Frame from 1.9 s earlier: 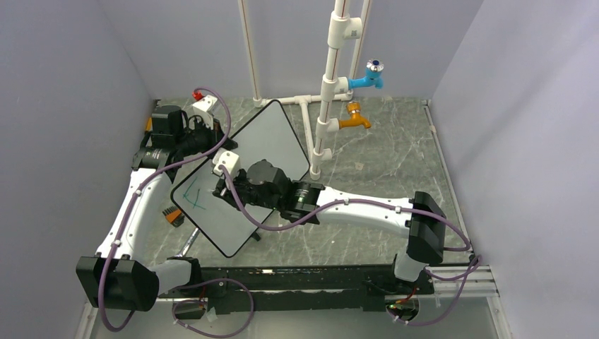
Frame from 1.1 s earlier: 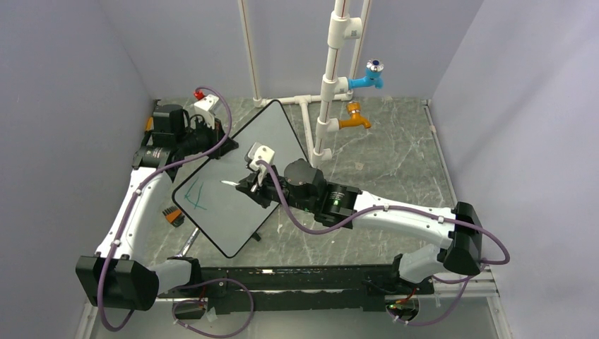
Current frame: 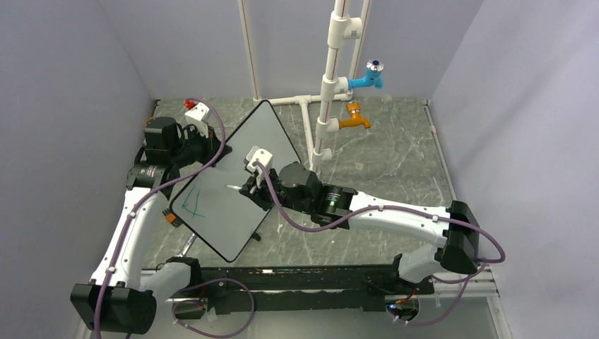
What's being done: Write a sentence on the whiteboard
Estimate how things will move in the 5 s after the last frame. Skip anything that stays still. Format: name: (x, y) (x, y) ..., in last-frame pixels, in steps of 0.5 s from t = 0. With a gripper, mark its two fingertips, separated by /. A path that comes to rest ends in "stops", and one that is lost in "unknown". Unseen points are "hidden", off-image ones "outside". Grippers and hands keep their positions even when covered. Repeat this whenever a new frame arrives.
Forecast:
white marker with green tip: (242, 189) (234, 200) (230, 200) (226, 197) (223, 190) (221, 188) (223, 195) (224, 197) (223, 189) (224, 187) (229, 192)
robot's right gripper: (240, 190)/(242, 187) (233, 200)/(235, 198) (229, 204)/(230, 202) (222, 196)/(223, 193) (225, 188)/(226, 186) (220, 188)/(221, 186) (224, 201)/(225, 198) (225, 197)/(226, 195) (222, 185)/(223, 182) (223, 186)/(224, 184) (229, 192)/(230, 189)

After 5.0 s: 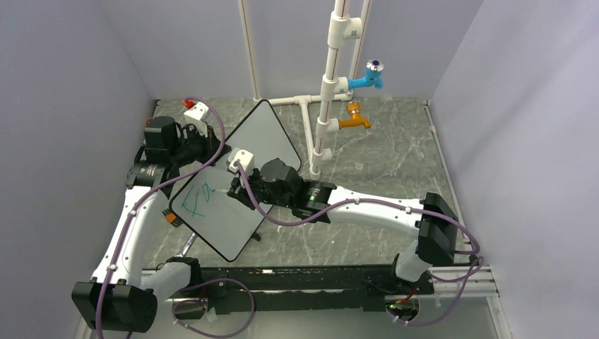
white marker with green tip: (229, 192) (228, 182) (227, 179) (234, 189) (233, 188) (229, 183) (223, 180) (222, 177) (224, 175) (230, 173) (235, 174)
robot's right gripper: (229, 191)/(230, 189) (231, 183)/(233, 181) (224, 175)/(226, 173) (233, 188)/(235, 186) (236, 191)/(238, 189) (227, 181)/(229, 178) (220, 176)/(222, 174) (220, 177)/(222, 174) (222, 173)/(224, 171) (234, 172)/(236, 170) (234, 173)/(236, 171)

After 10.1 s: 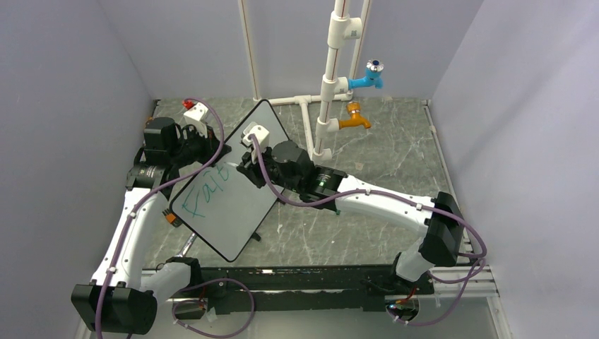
white marker with green tip: (239, 168) (236, 163) (240, 166) (245, 173) (243, 170) (240, 164) (243, 160) (249, 167) (257, 175) (269, 182) (276, 190)
robot's right gripper: (239, 166)/(240, 164) (235, 161)/(236, 159) (239, 164)/(241, 162) (246, 175)/(248, 173) (245, 173)/(247, 171) (240, 163)/(241, 161) (242, 159)/(244, 157) (248, 168)/(250, 166) (256, 174)/(258, 172) (269, 180)/(270, 178) (275, 188)/(277, 186)

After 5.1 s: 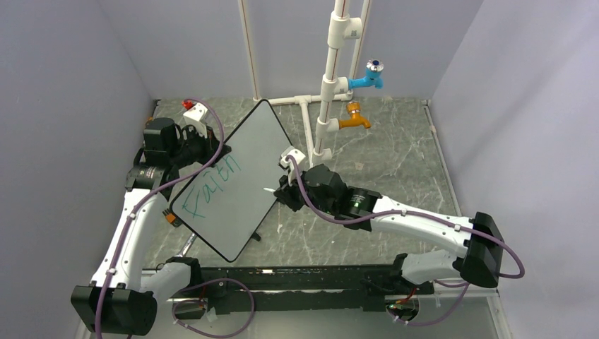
white marker with green tip: (277, 192) (284, 209) (284, 211) (270, 195) (245, 220) (226, 225) (220, 226) (223, 230) (233, 237) (239, 242) (234, 245)
robot's right gripper: (276, 192)/(277, 190) (281, 208)/(283, 206) (282, 213)/(283, 211) (267, 191)/(269, 190) (244, 221)/(245, 218) (225, 226)/(226, 224) (220, 226)/(220, 223) (222, 230)/(223, 228) (234, 239)/(234, 237) (238, 244)/(238, 241) (233, 245)/(233, 243)

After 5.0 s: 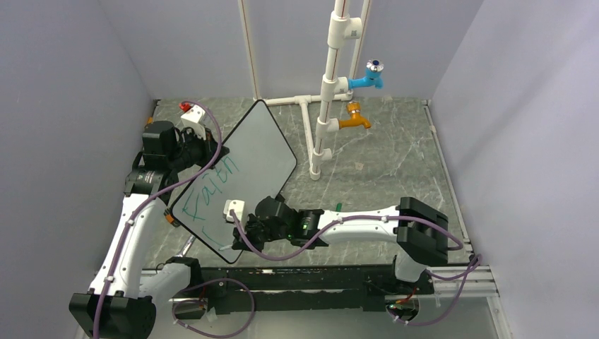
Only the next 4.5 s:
white marker with green tip: (234, 245) (230, 239) (223, 236) (223, 239) (223, 237) (225, 234) (230, 227) (238, 217) stops
robot's right gripper: (233, 245)/(233, 243) (229, 239)/(229, 237) (222, 238)/(223, 235) (222, 238)/(223, 235) (223, 236)/(223, 233) (225, 232)/(225, 229) (228, 225)/(229, 223) (237, 217)/(238, 215) stops

